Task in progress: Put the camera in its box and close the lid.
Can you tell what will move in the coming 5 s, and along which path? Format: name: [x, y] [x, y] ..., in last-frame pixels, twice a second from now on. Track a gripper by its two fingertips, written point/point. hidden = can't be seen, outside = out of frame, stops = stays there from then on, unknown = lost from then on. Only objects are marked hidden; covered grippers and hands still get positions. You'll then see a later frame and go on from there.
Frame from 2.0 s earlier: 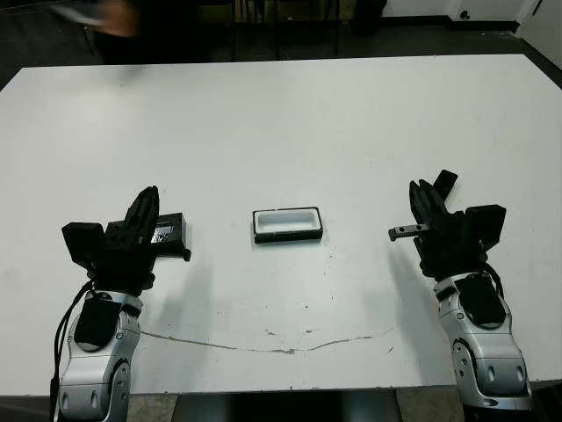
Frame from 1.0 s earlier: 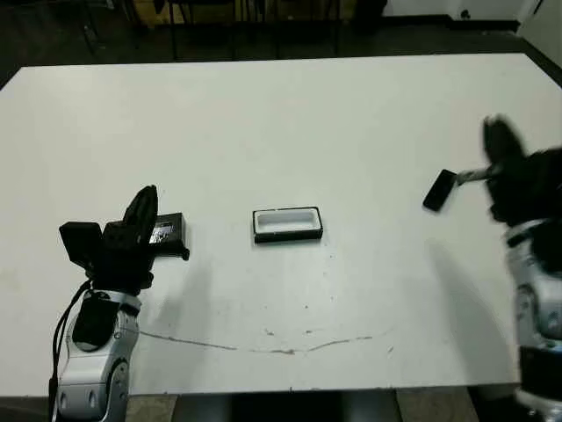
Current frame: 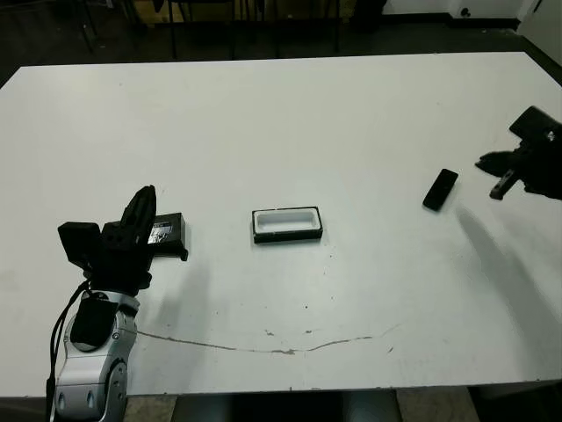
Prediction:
small black camera: [440, 190] [440, 190] [440, 190] [437, 189] [431, 186] [425, 183] [415, 179] [408, 176] [407, 174] [398, 172] [379, 169]
right gripper: [475, 164]/[480, 158] [467, 190]/[470, 184] [452, 206]/[455, 200] [442, 200]/[445, 194] [436, 192]/[440, 187] [431, 189]/[434, 184] [421, 185]/[425, 179] [414, 181]/[418, 176] [413, 180]/[417, 174] [405, 178]/[409, 173] [386, 175]/[390, 170]

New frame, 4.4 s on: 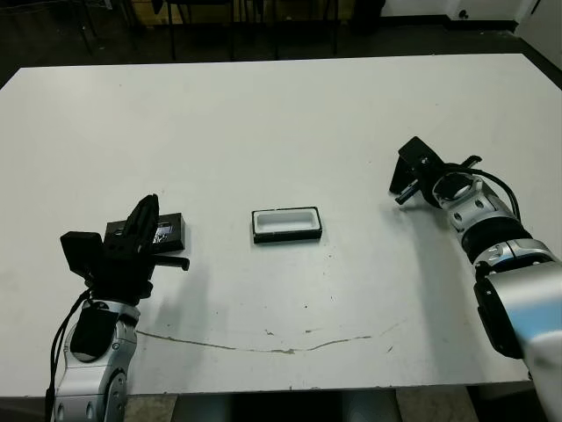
small black camera: [402, 173] [383, 170] [364, 166] [345, 163] stops
right gripper: [408, 178]/[413, 173] [389, 175]/[394, 170] [370, 172]/[375, 167] [351, 169]/[357, 164] [351, 168]/[356, 164] [367, 136]/[372, 130] [337, 152]/[346, 148] [328, 151]/[353, 149] [328, 142]/[373, 141] [327, 136]/[388, 137] [326, 139]/[385, 147]

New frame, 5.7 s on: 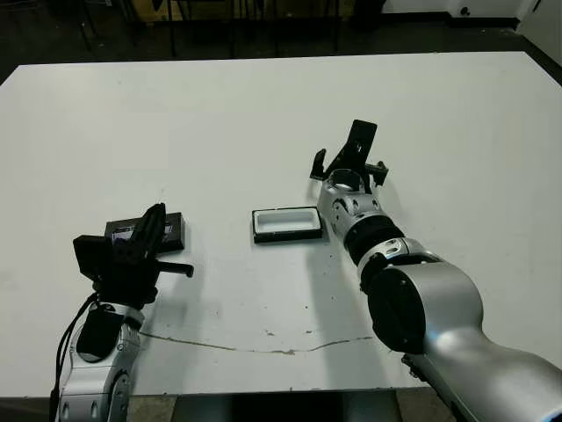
small black camera: [343, 161] [343, 161] [343, 161] [343, 161] [344, 161] [350, 162] [360, 164] [366, 156] [371, 139] [377, 121] [347, 141]
right gripper: [324, 149]/[381, 161] [323, 153]/[381, 164] [324, 160]/[382, 168] [328, 160]/[384, 171] [332, 158]/[387, 173] [341, 160]/[384, 170] [352, 163]/[378, 164] [359, 157]/[379, 157] [364, 146]/[385, 141] [370, 135]/[391, 126] [346, 155]/[360, 140]

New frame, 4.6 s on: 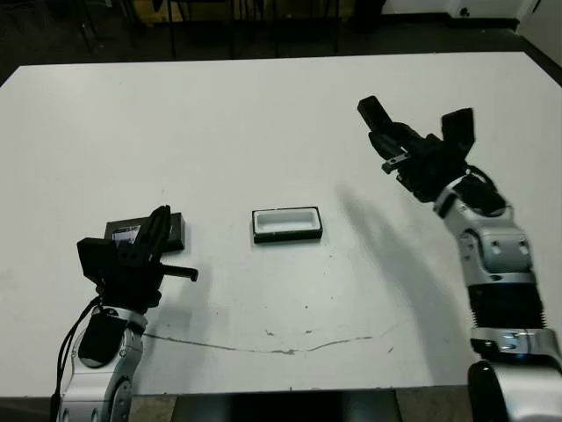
small black camera: [378, 118] [340, 147] [302, 176] [292, 195] [300, 207] [300, 213] [294, 218] [283, 220] stops
right gripper: [371, 133]/[393, 123] [339, 160]/[352, 144] [308, 188]/[311, 166] [300, 206]/[297, 182] [306, 218]/[303, 195] [306, 222]/[302, 201] [299, 226]/[295, 205] [287, 228]/[285, 208] [292, 214]/[293, 183] [305, 180]/[317, 120] [310, 164]/[327, 99]

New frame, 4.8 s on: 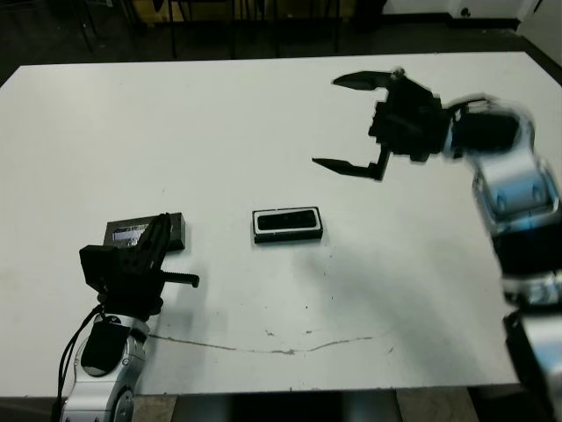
black box lid: [145, 235] [145, 235] [145, 235] [145, 235] [145, 235] [145, 235] [144, 235] [144, 236] [143, 238] [146, 245] [158, 264]
left gripper: [162, 215]/[169, 214] [161, 215]/[168, 215] [160, 216]/[167, 216] [159, 216]/[166, 215] [155, 213]/[162, 212] [104, 147]/[112, 149] [109, 157]/[117, 159] [132, 190]/[138, 191] [137, 216]/[141, 217] [122, 234]/[125, 237] [137, 258]/[139, 262]
right gripper: [313, 159]/[332, 83] [306, 171]/[318, 123] [299, 183]/[305, 162] [302, 205]/[305, 196] [327, 196]/[332, 188] [399, 131]/[407, 124] [415, 119]/[424, 113] [414, 123]/[423, 118] [413, 129]/[422, 123] [413, 135]/[422, 129] [415, 135]/[423, 130]

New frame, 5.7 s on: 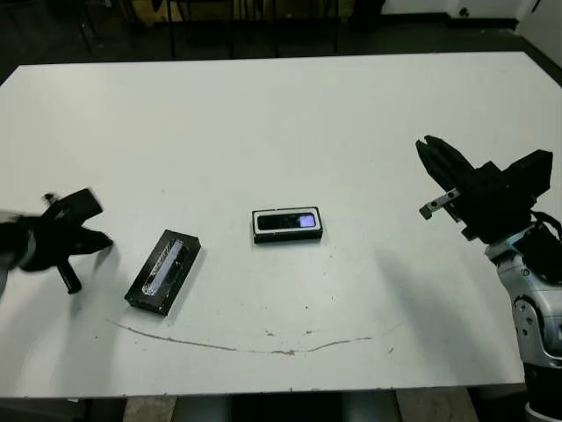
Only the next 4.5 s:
black box lid: [163, 272] [163, 272] [163, 272] [163, 272] [163, 272] [163, 272] [163, 272] [163, 272] [172, 272] [183, 255]
left gripper: [111, 241]/[112, 244] [114, 232]/[119, 231] [148, 239]/[176, 247] [148, 245]/[189, 258] [139, 251]/[192, 267] [131, 256]/[194, 277] [129, 262]/[194, 284] [133, 268]/[193, 282] [145, 268]/[195, 283] [157, 247]/[199, 271]
right gripper: [417, 142]/[426, 135] [416, 148]/[425, 142] [414, 153]/[423, 148] [415, 156]/[424, 151] [416, 158]/[425, 154] [418, 160]/[426, 156] [419, 162]/[428, 158] [422, 163]/[431, 159] [425, 164]/[434, 160] [427, 166]/[436, 162]

